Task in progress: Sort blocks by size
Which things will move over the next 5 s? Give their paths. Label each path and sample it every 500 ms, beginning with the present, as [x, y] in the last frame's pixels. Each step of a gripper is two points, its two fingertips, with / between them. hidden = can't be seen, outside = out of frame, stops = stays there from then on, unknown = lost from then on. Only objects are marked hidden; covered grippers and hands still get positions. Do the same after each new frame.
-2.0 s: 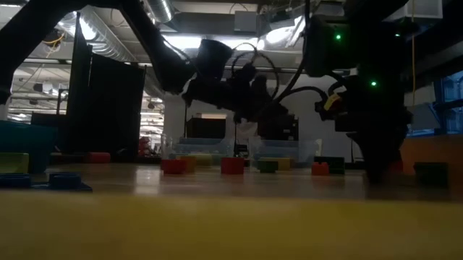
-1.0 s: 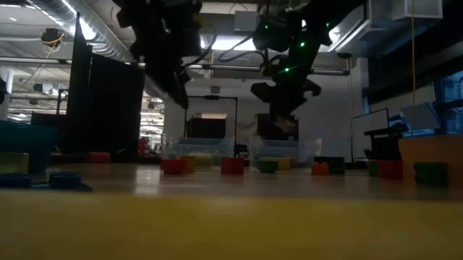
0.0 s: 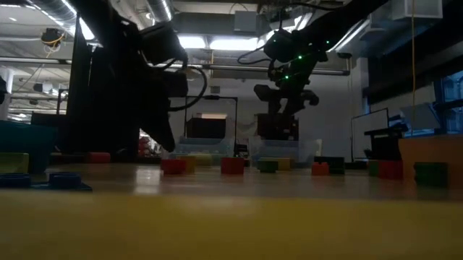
small red block: [173, 166] [173, 166] [178, 166] [183, 166] [193, 166] [205, 168] [205, 168] [206, 168] [208, 168] [213, 164] [223, 151]
robot's left gripper: [173, 152]/[173, 150] [168, 159]/[170, 157] [172, 172]/[173, 171] [173, 172]/[174, 172] [190, 160]/[191, 160] [195, 156]/[195, 156] [196, 157]/[196, 157] [212, 156]/[205, 161] [215, 166]/[208, 174] [218, 165]/[216, 166] [232, 150]/[230, 150]
robot's right gripper: [270, 117]/[282, 118] [267, 118]/[278, 119] [253, 113]/[264, 116] [231, 98]/[242, 103] [231, 89]/[236, 91] [230, 102]/[230, 102] [226, 141]/[226, 136] [227, 141]/[227, 136] [228, 142]/[228, 137] [228, 141]/[227, 137] [235, 130]/[232, 116]

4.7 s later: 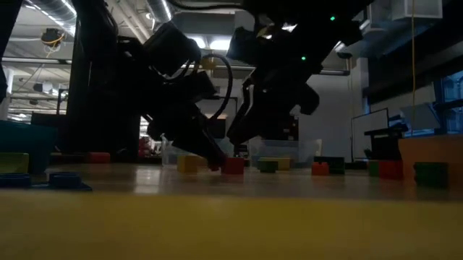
small red block: [216, 162] [227, 144] [237, 126] [240, 112] [244, 103] [251, 109] [324, 104] [417, 82] hidden hidden hidden
robot's left gripper: [223, 160]/[222, 161] [236, 141]/[234, 138] [244, 121]/[241, 115] [242, 116]/[238, 109] [251, 101]/[247, 93] [251, 102]/[244, 88] [254, 106]/[244, 88] [254, 107]/[243, 90] [254, 106]/[243, 91] [257, 103]/[246, 91] [236, 138]/[242, 138]
robot's right gripper: [229, 140]/[227, 134] [239, 126]/[234, 111] [245, 114]/[240, 96] [245, 113]/[241, 95] [243, 111]/[240, 95] [237, 104]/[235, 96] [301, 106]/[295, 100] outside outside outside outside

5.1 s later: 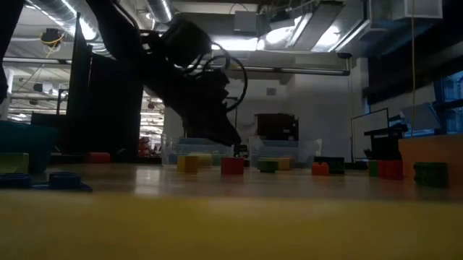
small red block: [232, 165] [233, 166] [234, 166] [251, 148] [280, 114] [298, 89] [309, 61] [312, 52] [312, 53] [312, 55] [311, 63]
robot's left gripper: [233, 145]/[240, 144] [233, 166]/[239, 169] [234, 166]/[238, 169] [247, 156]/[249, 157] [285, 112]/[287, 114] [299, 89]/[301, 92] [310, 60]/[313, 60] [311, 53]/[315, 53] [312, 51]/[316, 51] [311, 55]/[314, 56] [308, 58]/[314, 58]
robot's right gripper: outside outside outside outside [386, 20]/[388, 35] [363, 19]/[368, 43] [335, 27]/[340, 59] [314, 26]/[321, 60] [296, 36]/[305, 67] [297, 39]/[304, 67] [299, 47]/[306, 71]

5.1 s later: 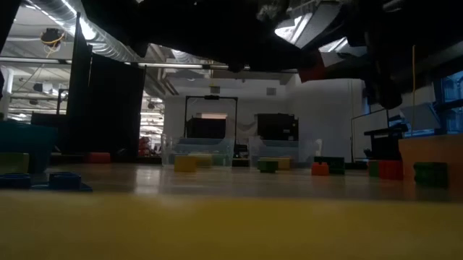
small red block: [311, 66] [347, 66] [425, 104] hidden hidden hidden hidden hidden hidden hidden hidden
small yellow block: [185, 164] [185, 164] [185, 164] [185, 164] [185, 164] [185, 164] [185, 164] [185, 164] [185, 164] [185, 164] [201, 155]
robot's left gripper: [303, 64]/[311, 64] [289, 88]/[297, 94] [262, 96]/[270, 110] [243, 102]/[253, 115] [212, 119]/[219, 133] [168, 115]/[174, 124] [164, 140]/[174, 141] [178, 137]/[189, 134] [181, 155]/[191, 156] [184, 167]/[192, 170] [204, 157]/[209, 157]
robot's right gripper: [301, 53]/[307, 74] [333, 53]/[339, 70] [416, 99]/[419, 109] outside outside outside outside outside outside [455, 111]/[460, 126] [382, 45]/[390, 74]

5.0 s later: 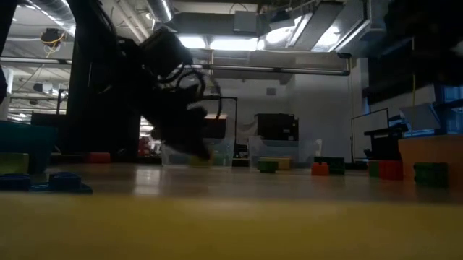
small yellow block: [201, 155] [264, 69] [266, 62] [268, 54] [270, 48] [269, 48] [270, 57] [285, 70] hidden hidden hidden
robot's left gripper: [204, 157]/[209, 157] [266, 75]/[270, 70] [273, 59]/[276, 54] [274, 56]/[277, 51] [274, 55]/[277, 50] [273, 59]/[276, 54] [272, 62]/[275, 57] [262, 55]/[262, 48] [181, 51]/[171, 44] [151, 64]/[140, 56] [149, 74]/[137, 68]
robot's right gripper: [382, 45]/[390, 74] [350, 33]/[359, 62] [307, 34]/[317, 65] [275, 35]/[283, 66] [267, 22]/[274, 54] [254, 28]/[265, 60] [259, 43]/[267, 64] [275, 59]/[284, 77] [365, 80]/[375, 92] [453, 113]/outside outside

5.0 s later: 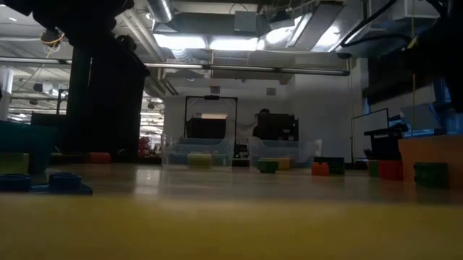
robot's left gripper: [149, 74]/[137, 68] [145, 43]/[138, 37] [128, 36]/[120, 28] [126, 39]/[118, 31] [122, 47]/[114, 40] [122, 47]/[114, 40] [119, 53]/[112, 45] [117, 58]/[111, 49] [118, 62]/[112, 54] [119, 66]/[113, 58] [119, 66]/[113, 58]
robot's right gripper: outside [406, 86]/[421, 104] [312, 76]/[319, 86] [314, 147]/[322, 143] [316, 168]/[322, 162] [315, 172]/[319, 168] [337, 147]/[339, 148] outside/[461, 53] outside outside outside

